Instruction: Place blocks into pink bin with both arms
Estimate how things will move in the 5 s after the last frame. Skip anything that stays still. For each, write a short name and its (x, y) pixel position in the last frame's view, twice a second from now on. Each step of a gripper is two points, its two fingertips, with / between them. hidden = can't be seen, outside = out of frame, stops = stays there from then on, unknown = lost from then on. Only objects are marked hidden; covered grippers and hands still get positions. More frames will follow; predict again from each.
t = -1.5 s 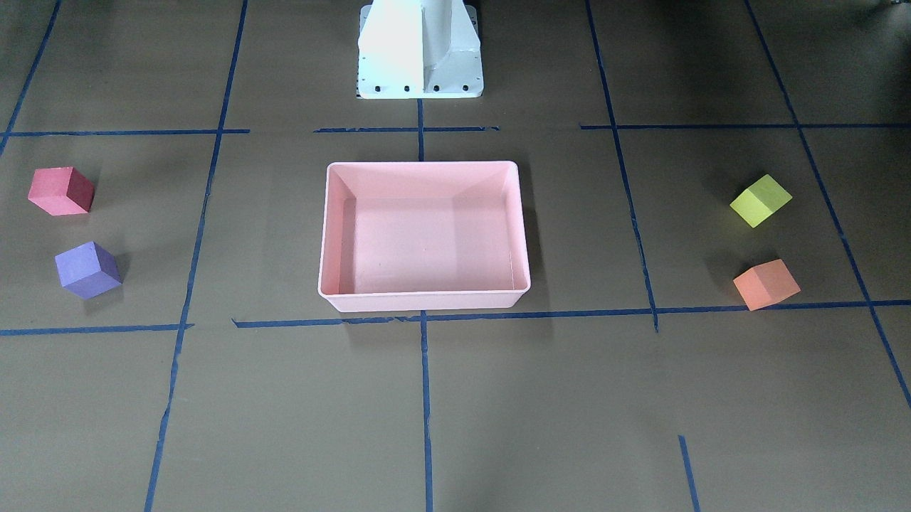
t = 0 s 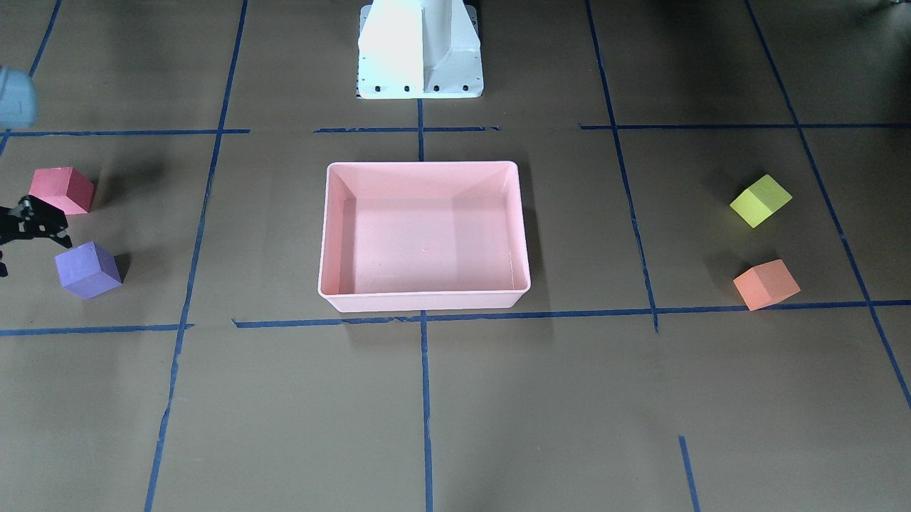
purple block: (88, 270) (96, 273) (103, 275) (136, 269) (245, 236) (321, 217) (366, 212) (377, 213) stops
robot's left gripper: outside outside outside outside outside outside outside outside outside/(864, 206) (838, 234)/(793, 240) (816, 269)/(774, 279)
robot's right gripper: (89, 251)/(33, 277) (109, 257)/(56, 280) (119, 270)/(81, 286) (148, 276)/(112, 289) (249, 242)/(209, 248) (363, 202)/(327, 201) (386, 186)/(345, 184) (366, 197)/(309, 197) (260, 231)/(197, 241) (99, 246)/(30, 269) (26, 233)/outside

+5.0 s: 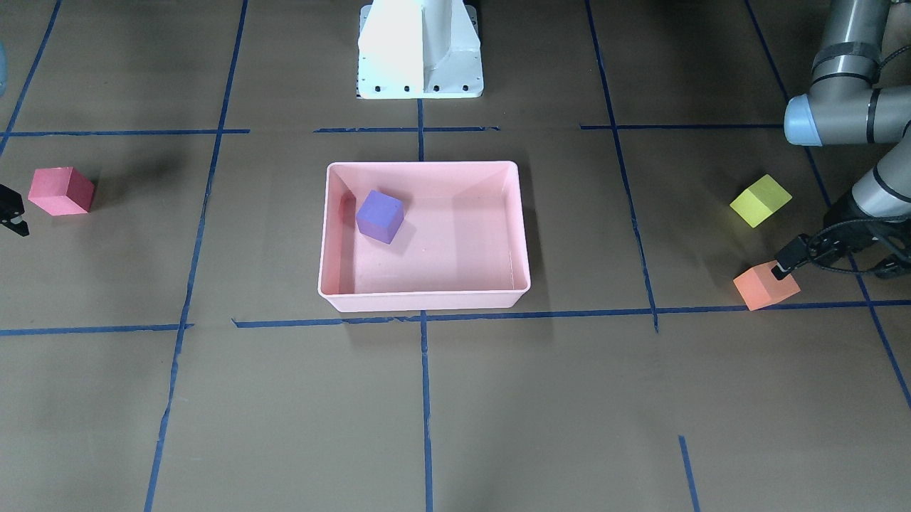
orange block: (766, 284) (766, 284) (766, 284) (762, 286) (722, 293) (669, 296) (582, 274) (495, 251) (447, 239) stops
robot's left gripper: (816, 268)/(775, 278) (795, 280)/(753, 289) (781, 279)/(739, 288) (765, 284)/(739, 289) (743, 303)/(712, 302) (588, 274)/(556, 271) (488, 227)/(445, 225) (482, 221)/(427, 219) stops
robot's right gripper: (26, 233)/outside (21, 229)/outside (18, 229)/outside (18, 228)/outside (16, 225)/outside (7, 201)/outside outside (12, 168)/outside (58, 177)/(2, 188) (78, 181)/(25, 191) (88, 184)/(36, 194)

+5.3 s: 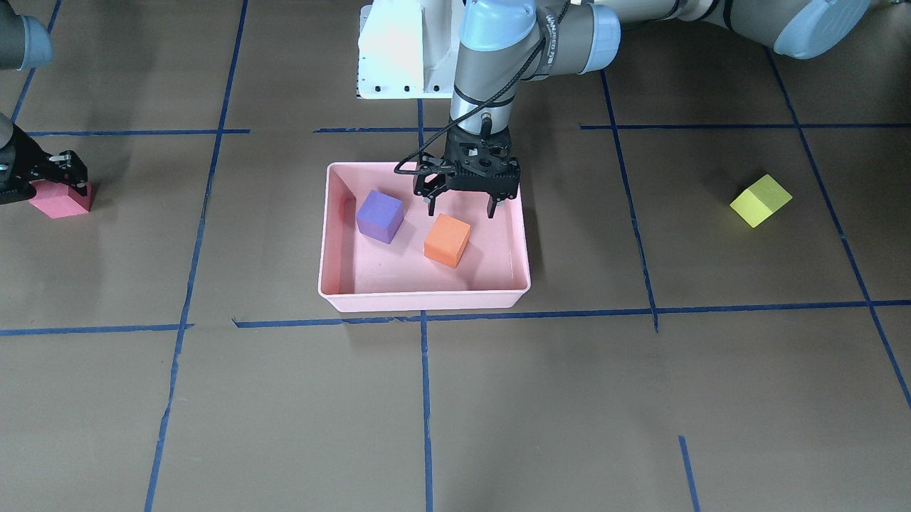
red block: (60, 193) (88, 199) (136, 204) (236, 208) (305, 230) (352, 266) (359, 272) stops
robot's left gripper: (483, 219)/(429, 217) (484, 216)/(429, 212) (528, 217)/(473, 209) (620, 227)/(564, 208) (725, 226)/(669, 202) (765, 209)/(714, 186) (784, 211)/(738, 184) (788, 211)/(746, 181) (787, 212)/(747, 183) (783, 219)/(744, 190) (762, 220)/(736, 200)
robot's right gripper: (91, 192)/(44, 201) (109, 195)/(74, 204) (170, 209)/(133, 217) (279, 205)/(238, 207) (377, 216)/(337, 214) (407, 221)/(350, 217) (398, 219)/(341, 216) (385, 215)/(329, 212) stops

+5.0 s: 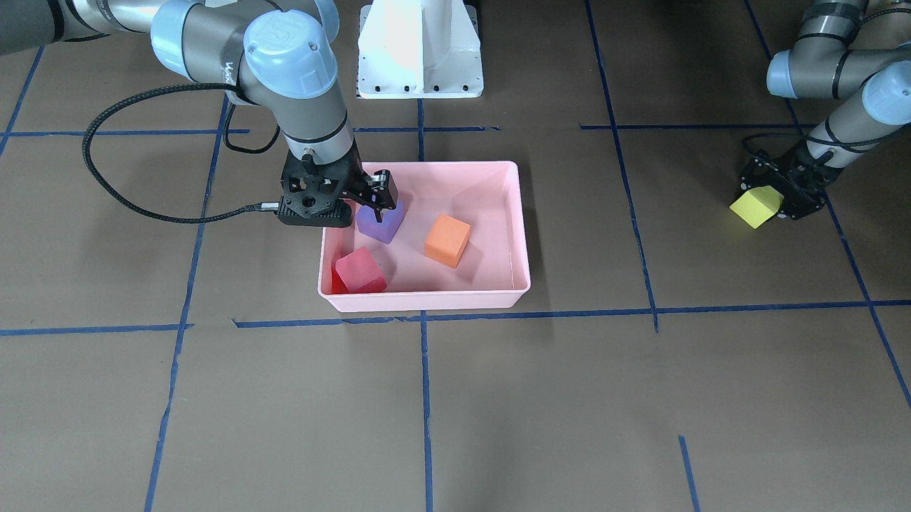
yellow block: (759, 202) (743, 207) (728, 212) (599, 193) (530, 197) (513, 219) (496, 240) (487, 252) stops
robot's left gripper: (763, 220)/(736, 200) (754, 221)/(729, 202) (734, 227)/(700, 213) (608, 201)/(571, 199) (511, 198)/(474, 201) (529, 207)/(471, 209) (606, 212)/(547, 204) (774, 232)/(710, 214) outside/(886, 197) outside outside
robot's right gripper: (380, 215)/(324, 213) (380, 212)/(324, 210) (359, 205)/(302, 206) (286, 214)/(225, 223) (200, 225)/(136, 241) (161, 220)/(96, 238) (54, 208)/outside outside outside outside outside

